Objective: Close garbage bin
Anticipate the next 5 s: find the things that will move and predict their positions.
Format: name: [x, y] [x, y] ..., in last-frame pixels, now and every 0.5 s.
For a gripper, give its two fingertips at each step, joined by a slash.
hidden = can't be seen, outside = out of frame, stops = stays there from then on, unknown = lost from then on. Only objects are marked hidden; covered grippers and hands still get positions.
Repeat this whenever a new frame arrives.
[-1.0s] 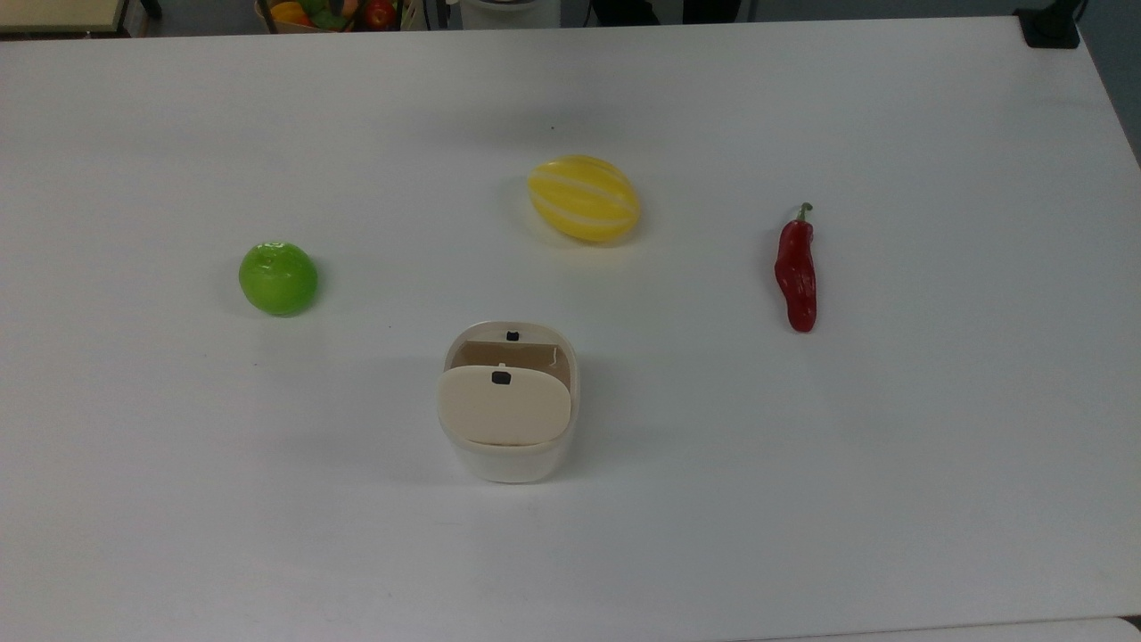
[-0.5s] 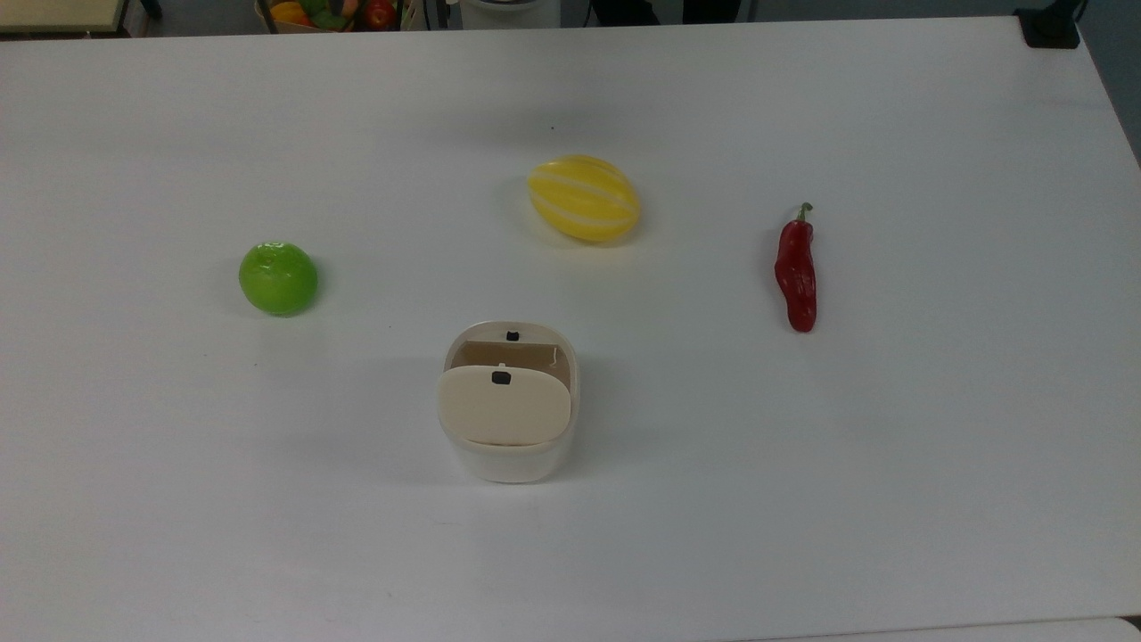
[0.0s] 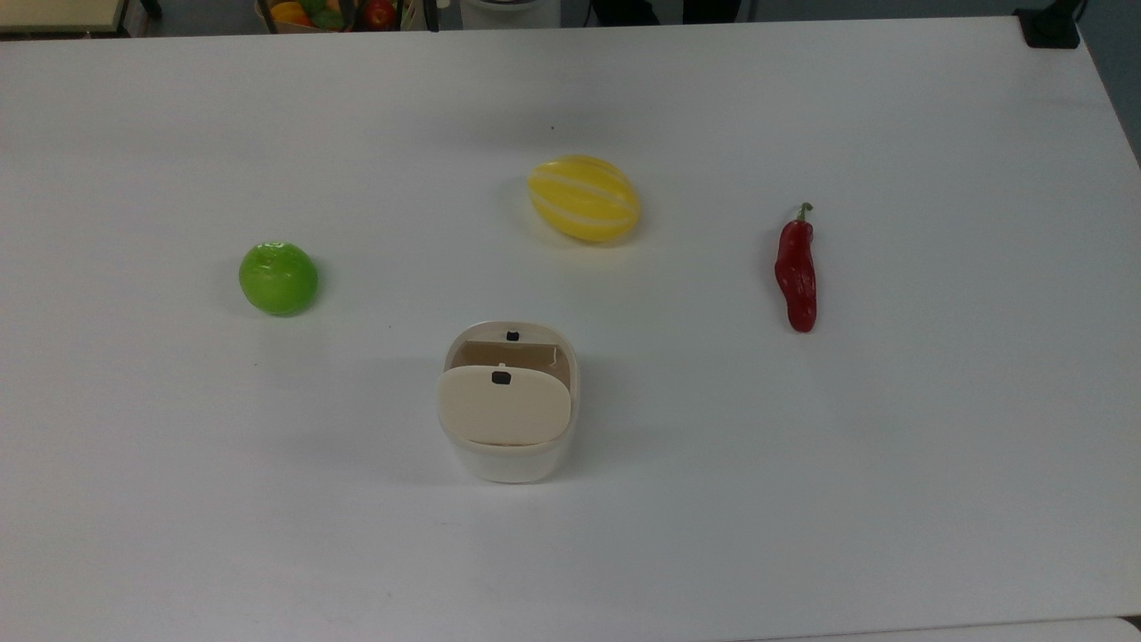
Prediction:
gripper: [357, 22]/[434, 28] [397, 33]/[398, 33] [398, 44]/[399, 44] [385, 147]/[386, 147] [395, 257]/[396, 257] [461, 354]/[462, 354] [470, 408]/[471, 408] [477, 398]/[478, 398] [486, 376]/[487, 376] [507, 362]/[508, 362] [512, 368]/[513, 368]

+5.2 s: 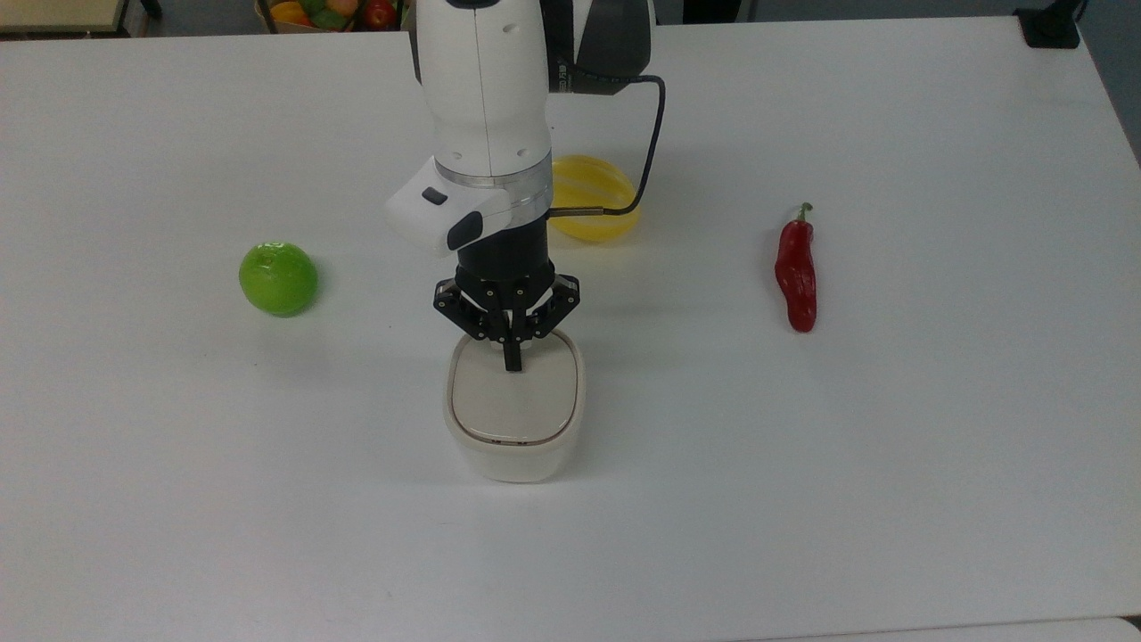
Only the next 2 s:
gripper: [515, 368]/[516, 368] [522, 355]/[523, 355] [502, 227]/[503, 227] [470, 84]/[471, 84] [433, 5]/[439, 5]

